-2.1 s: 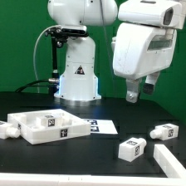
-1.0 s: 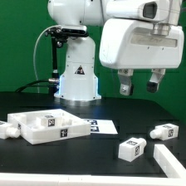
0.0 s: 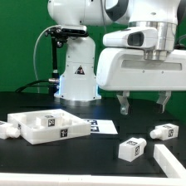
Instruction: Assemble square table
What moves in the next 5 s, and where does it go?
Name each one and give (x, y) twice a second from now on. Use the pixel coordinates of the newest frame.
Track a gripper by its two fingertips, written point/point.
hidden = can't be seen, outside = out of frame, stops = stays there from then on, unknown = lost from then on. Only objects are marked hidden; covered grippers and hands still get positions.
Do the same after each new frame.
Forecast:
white table leg: (132, 149) (132, 149) (132, 149) (132, 149) (132, 149) (132, 149) (130, 147) (128, 136) (125, 126) (122, 130) (119, 132)
gripper: (130, 113)/(156, 112) (127, 120)/(156, 120) (124, 123)/(155, 123) (109, 127)/(142, 127) (109, 132)/(141, 132) (114, 146)/(144, 147) (118, 149)/(137, 150) (123, 133)/(136, 133) (120, 126)/(133, 127) (116, 132)/(128, 132) (109, 128)/(127, 128)

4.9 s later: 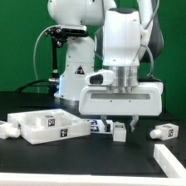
white square tabletop: (49, 126) (49, 126) (49, 126) (49, 126) (49, 126) (49, 126) (49, 126) (49, 126) (50, 126) (56, 125) (66, 119)
white table leg: (52, 121) (52, 121) (52, 121) (52, 121) (52, 121) (52, 121) (52, 121) (52, 121) (53, 121) (58, 119) (66, 115)
gripper: (114, 132)/(125, 132) (91, 110)/(118, 109) (82, 112)/(109, 110) (51, 107)/(77, 104) (32, 114)/(57, 110) (23, 122)/(48, 117) (19, 125)/(44, 120) (20, 131)/(45, 125) (22, 135)/(46, 128) (32, 132)/(36, 131) (35, 129)/(37, 128)

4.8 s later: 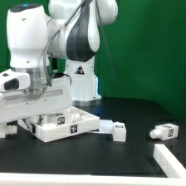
white square tabletop: (59, 123) (76, 113) (104, 116) (107, 125) (113, 136) (118, 145) (124, 156) (128, 161) stops
white table leg: (62, 119) (74, 109) (98, 118) (98, 126) (103, 137) (107, 146) (112, 160) (117, 166) (121, 166) (124, 166) (124, 165)
gripper: (33, 132)/(35, 131) (43, 122)/(45, 121) (66, 124)/(68, 123) (66, 125)/(68, 125) (70, 143)/(73, 143) (72, 146)/(75, 146) (78, 165)/(81, 165) (80, 168)/(83, 168) (81, 170)/(84, 170) (73, 159)/(96, 159) (83, 151)/(120, 148)

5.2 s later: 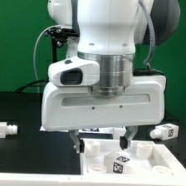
white table leg: (124, 165) (124, 165) (124, 165) (128, 165) (122, 152) (110, 131) (107, 127) (77, 112) (65, 116) (57, 127) (56, 128)
gripper: (83, 151)/(120, 148) (107, 152)/(138, 148) (117, 160)/(145, 155) (119, 163)/(142, 158) (124, 161)/(136, 159) (99, 121)/(112, 120) (98, 121)/(111, 120) (74, 106)/(86, 106) (67, 110)/(78, 109) (49, 124)/(60, 124) (50, 123)/(61, 123)

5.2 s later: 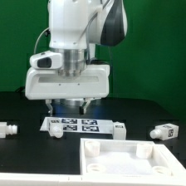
white table leg: (165, 132) (165, 132) (165, 132) (165, 132) (165, 132) (165, 132) (165, 132) (165, 132) (165, 132) (164, 132) (160, 129)
gripper: (55, 115)/(79, 114) (78, 107)/(105, 108) (79, 107)/(105, 108) (105, 107)/(132, 107) (111, 108)/(138, 110) (126, 113)/(154, 115) (141, 119)/(166, 122) (145, 121)/(170, 125) (152, 130)/(175, 135) (157, 131)/(172, 134) (152, 128)/(162, 130)

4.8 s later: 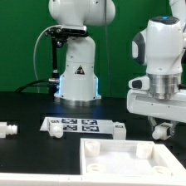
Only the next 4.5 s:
white table leg: (163, 131) (155, 126) (153, 125) (154, 126) (150, 127) (146, 129) (145, 130) stops
gripper: (159, 132)/(169, 134) (152, 125)/(160, 128) (151, 124)/(156, 128) (155, 124)/(155, 128) (149, 125)/(146, 130) (146, 127)/(143, 133) (149, 121)/(144, 132) (156, 106)/(159, 117) (148, 106)/(166, 115) (144, 110)/(167, 115)

